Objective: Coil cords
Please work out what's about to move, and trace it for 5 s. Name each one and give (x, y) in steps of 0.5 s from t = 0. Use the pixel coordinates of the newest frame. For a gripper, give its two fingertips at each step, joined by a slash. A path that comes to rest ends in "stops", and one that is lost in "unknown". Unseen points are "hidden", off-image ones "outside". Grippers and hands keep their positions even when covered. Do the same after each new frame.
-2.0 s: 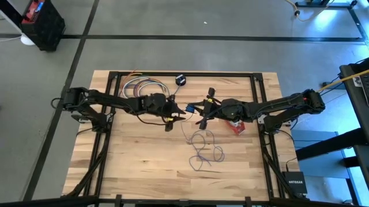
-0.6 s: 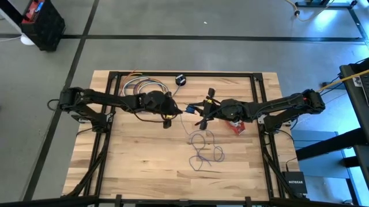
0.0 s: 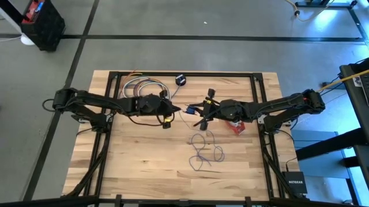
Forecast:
blue cord spool: (190, 110) (192, 110) (190, 104) (189, 102) (185, 100) (181, 100) (182, 102) (189, 103) (196, 104) (195, 102) (189, 98)
robot's left gripper: (180, 109)/(180, 109) (177, 107)/(177, 108) (175, 102)/(175, 103) (178, 106)/(178, 106) (185, 111)/(185, 111) (186, 109)/(186, 109) (188, 106)/(188, 106) (186, 103)/(186, 104) (182, 102)/(182, 102) (178, 97)/(178, 98) (181, 101)/(181, 101)
robot's right gripper: (189, 106)/(190, 106) (192, 105)/(193, 104) (191, 101)/(191, 101) (191, 98)/(191, 97) (182, 94)/(183, 94) (178, 96)/(178, 95) (175, 98)/(176, 98) (186, 96)/(186, 95) (196, 100)/(197, 99) (197, 100)/(197, 99) (190, 94)/(190, 94)

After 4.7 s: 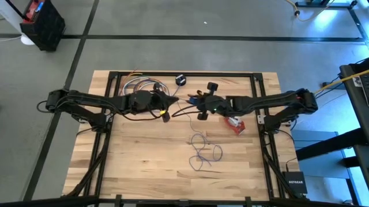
blue cord spool: (193, 100) (186, 97) (184, 93) (187, 88) (188, 87) (188, 88) (189, 88) (189, 90) (194, 100) (197, 110) (192, 100)
robot's left gripper: (179, 98)/(179, 99) (185, 104)/(185, 104) (186, 103)/(186, 104) (186, 105)/(186, 105) (187, 103)/(187, 104) (196, 106)/(197, 112) (203, 110)/(203, 116) (202, 109)/(202, 109) (195, 104)/(195, 104) (185, 99)/(185, 99) (182, 100)/(182, 100)
robot's right gripper: (196, 96)/(196, 95) (186, 93)/(187, 93) (181, 91)/(182, 91) (186, 84)/(186, 84) (187, 84)/(188, 83) (187, 84)/(188, 84) (187, 85)/(187, 84) (187, 86)/(187, 85) (195, 96)/(195, 96) (198, 104)/(198, 104) (194, 95)/(195, 95)

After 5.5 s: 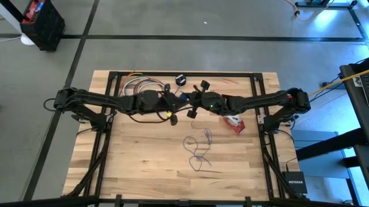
blue cord spool: (184, 97) (183, 93) (184, 93) (185, 92) (186, 92) (186, 92) (186, 92) (187, 93) (189, 97) (195, 103) (198, 108)
robot's left gripper: (189, 102)/(189, 103) (191, 106)/(191, 107) (188, 109)/(188, 110) (193, 112)/(193, 118) (196, 110)/(197, 117) (193, 107)/(193, 114) (195, 109)/(196, 115) (196, 111)/(196, 112) (197, 110)/(197, 110) (192, 109)/(192, 109) (187, 106)/(187, 106)
robot's right gripper: (185, 94)/(185, 93) (183, 91)/(183, 90) (184, 90)/(184, 89) (185, 90)/(185, 89) (185, 90)/(185, 89) (185, 90)/(185, 90) (185, 90)/(185, 89) (185, 90)/(185, 89) (185, 93)/(185, 93) (194, 99)/(195, 98) (200, 107)/(200, 107)

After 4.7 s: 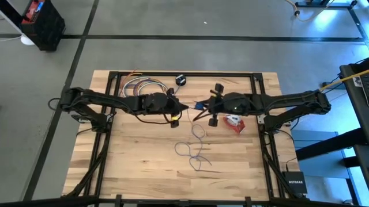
blue cord spool: (199, 106) (197, 109) (191, 102) (186, 99) (185, 99) (185, 99) (186, 99) (187, 102) (189, 104) (190, 107) (186, 105)
robot's left gripper: (188, 107)/(188, 107) (187, 105)/(187, 105) (188, 108)/(188, 109) (189, 111)/(189, 111) (182, 115)/(182, 117) (189, 108)/(190, 113) (194, 109)/(195, 113) (193, 109)/(193, 109) (182, 102)/(182, 102) (180, 101)/(180, 101) (183, 104)/(183, 104)
robot's right gripper: (199, 104)/(199, 103) (198, 107)/(198, 106) (195, 99)/(195, 98) (186, 96)/(187, 95) (187, 95)/(187, 95) (187, 95)/(187, 95) (187, 96)/(187, 95) (187, 96)/(187, 96) (191, 103)/(191, 102) (193, 102)/(193, 101) (187, 98)/(188, 98)

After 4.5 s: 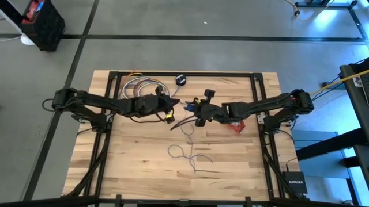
blue cord spool: (190, 107) (186, 105) (182, 103) (180, 100) (181, 98) (181, 97) (181, 97) (181, 98) (184, 97) (190, 96) (192, 100)
robot's left gripper: (180, 101)/(180, 101) (183, 104)/(183, 104) (188, 110)/(188, 110) (187, 111)/(187, 111) (187, 112)/(187, 112) (187, 112)/(188, 116) (192, 114)/(193, 121) (196, 117)/(196, 123) (194, 117)/(194, 117) (190, 114)/(190, 114) (183, 110)/(183, 110)
robot's right gripper: (193, 102)/(193, 101) (187, 98)/(188, 98) (182, 98)/(182, 97) (180, 95)/(180, 95) (178, 94)/(178, 93) (179, 93)/(179, 92) (179, 94)/(180, 93) (180, 94)/(180, 93) (181, 93)/(181, 92) (189, 94)/(190, 93) (193, 99)/(193, 98)

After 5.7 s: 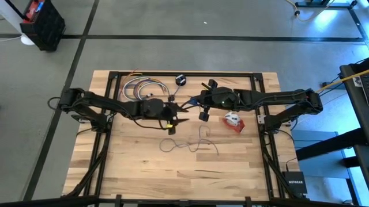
blue cord spool: (194, 101) (194, 101) (194, 101) (194, 101) (192, 99) (198, 102) (202, 101) (197, 103) (188, 111) (182, 114) (179, 113)
robot's left gripper: (189, 112)/(189, 119) (200, 111)/(200, 117) (205, 115)/(205, 121) (205, 118)/(205, 119) (204, 112)/(204, 112) (199, 107)/(199, 107) (189, 104)/(189, 104) (186, 100)/(186, 100) (188, 105)/(188, 105) (189, 108)/(189, 108) (185, 109)/(185, 113)
robot's right gripper: (193, 99)/(193, 98) (193, 98)/(193, 98) (193, 98)/(193, 98) (193, 99)/(193, 98) (189, 98)/(189, 97) (198, 98)/(199, 98) (204, 98)/(205, 97) (199, 99)/(199, 99) (191, 94)/(192, 93) (191, 96)/(191, 95) (190, 100)/(191, 96)

